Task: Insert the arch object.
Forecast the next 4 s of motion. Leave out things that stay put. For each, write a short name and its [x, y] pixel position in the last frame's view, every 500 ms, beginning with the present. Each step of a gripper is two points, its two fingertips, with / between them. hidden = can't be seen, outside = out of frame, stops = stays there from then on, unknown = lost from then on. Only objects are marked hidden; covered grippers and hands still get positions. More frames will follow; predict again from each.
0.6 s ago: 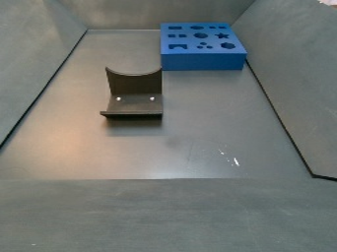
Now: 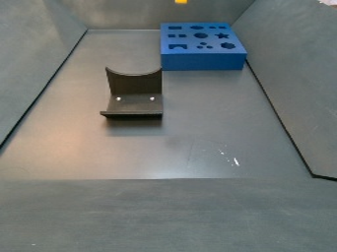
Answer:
orange arch peg: [181, 1] [183, 8] [183, 15] [181, 20] [180, 25] [179, 26] [182, 27] [175, 33] [177, 40]
robot gripper: outside outside [186, 4]/[182, 2] [183, 13]/[180, 9] [181, 18]/[180, 15] [180, 20]/[180, 16] [183, 21]/[182, 17] [176, 28]/[176, 25] [177, 38]/[177, 35]

